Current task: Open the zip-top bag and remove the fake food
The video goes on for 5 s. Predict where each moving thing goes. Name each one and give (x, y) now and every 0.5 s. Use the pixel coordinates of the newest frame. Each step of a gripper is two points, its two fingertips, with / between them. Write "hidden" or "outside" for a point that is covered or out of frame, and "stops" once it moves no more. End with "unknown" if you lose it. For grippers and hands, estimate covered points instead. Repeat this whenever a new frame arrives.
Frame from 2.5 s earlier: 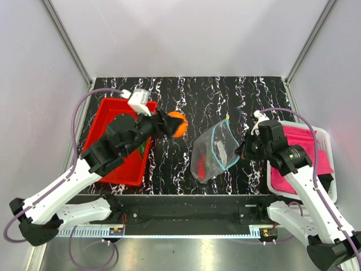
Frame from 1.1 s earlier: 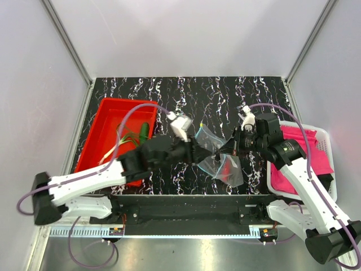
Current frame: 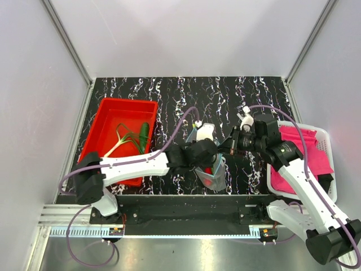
clear zip-top bag with blue seal: (208, 160) (213, 168) (217, 173) (220, 164) (222, 155) (224, 151) (223, 151) (221, 153) (214, 157) (208, 161) (207, 161)
red chili pepper: (208, 173) (208, 174) hidden (219, 161) (215, 158) (200, 168) hidden hidden hidden (121, 154) (121, 154)
light green fake cucumber: hidden (215, 174) hidden (230, 145) (230, 141) (227, 139) (227, 139) (225, 141) (218, 148) hidden hidden
robot's left gripper: (211, 158)/(212, 158) (210, 169)/(211, 170) (207, 176)/(214, 179) (207, 174)/(212, 176) (214, 162)/(220, 164) (186, 176)/(191, 179) (125, 155)/(130, 153) (113, 153)/(129, 146) (163, 150)/(172, 149) (207, 166)/(211, 167) (204, 162)/(213, 165)
robot's right gripper: (216, 150)/(216, 150) (225, 159)/(225, 159) (225, 162)/(225, 162) (226, 164)/(226, 164) (227, 160)/(227, 160) (232, 155)/(232, 155) (231, 154)/(231, 154) (230, 155)/(230, 155) (218, 157)/(218, 157) (209, 154)/(209, 154) (209, 155)/(209, 155)

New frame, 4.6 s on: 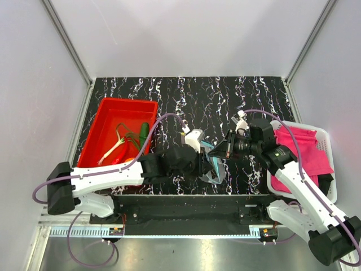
clear zip-top bag with blue seal: (208, 162) (207, 161) (207, 162) (204, 163) (197, 165) (195, 167) (197, 172) (199, 175) (199, 174) (203, 169) (204, 164)
light green fake cucumber: hidden hidden (206, 163) (204, 162) (197, 166) (201, 174) (200, 177) hidden hidden (203, 170) (205, 165)
robot's left gripper: (210, 166)/(212, 167) (204, 161)/(211, 164) (207, 157)/(207, 157) (202, 159)/(202, 159) (195, 158)/(198, 158) (192, 170)/(198, 171) (187, 175)/(199, 178) (190, 181)/(201, 184) (196, 168)/(205, 171) (186, 156)/(194, 160) (127, 147)/(135, 143)
robot's right gripper: (209, 154)/(209, 154) (209, 155)/(209, 155) (209, 155)/(209, 155) (210, 154)/(210, 154) (201, 149)/(201, 149) (204, 159)/(204, 159) (207, 161)/(207, 161) (208, 165)/(208, 165) (214, 165)/(214, 165) (220, 162)/(220, 162) (221, 158)/(221, 158)

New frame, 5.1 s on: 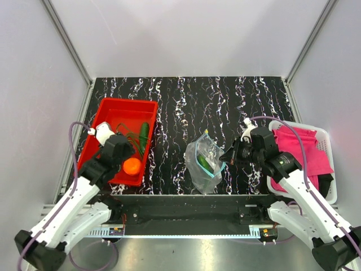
clear zip-top bag with blue seal: (204, 163) (204, 163) (204, 163) (208, 166) (206, 168) (199, 169) (200, 172) (203, 170) (205, 163) (206, 159) (204, 162)
light green fake cucumber: (205, 164) (205, 164) (205, 166) (210, 167) (207, 167) (200, 167) (201, 173) hidden hidden (206, 150) (208, 156)
robot's left gripper: (122, 150)/(131, 145) (137, 151)/(148, 145) (207, 155)/(212, 157) (211, 160)/(212, 160) (206, 167)/(207, 167) (194, 161)/(197, 161) (192, 167)/(199, 168) (198, 169)/(207, 170) (203, 163)/(207, 164) (205, 159)/(208, 160) (204, 166)/(207, 168)
robot's right gripper: (221, 158)/(221, 158) (220, 159)/(220, 159) (219, 159)/(219, 159) (220, 157)/(220, 157) (216, 158)/(216, 158) (205, 153)/(205, 153) (209, 161)/(209, 161) (212, 163)/(212, 163) (217, 164)/(217, 164) (223, 157)/(223, 157) (224, 151)/(224, 151)

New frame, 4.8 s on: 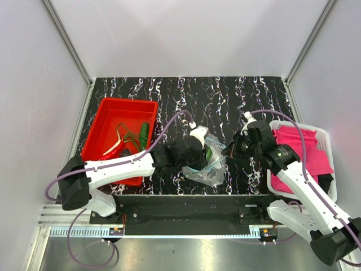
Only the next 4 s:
clear zip-top bag with blue seal: (205, 161) (203, 162) (199, 165) (201, 168) (207, 157) (214, 142) (213, 139) (198, 141) (186, 142)
light green fake cucumber: (208, 155) (208, 158) (208, 160) (216, 149) (199, 127) (145, 141) (133, 149) hidden hidden
robot's left gripper: (202, 162)/(206, 163) (200, 165)/(204, 167) (200, 165)/(203, 168) (215, 155)/(219, 158) (208, 121)/(211, 121) (130, 134)/(133, 132) (121, 144)/(138, 137) (138, 137)/(151, 131) (149, 140)/(156, 140)
robot's right gripper: (224, 152)/(224, 152) (224, 150)/(224, 150) (217, 152)/(217, 152) (218, 156)/(218, 156) (225, 154)/(225, 154) (233, 132)/(233, 132) (221, 130)/(239, 131) (212, 130)/(227, 130) (215, 148)/(229, 151)

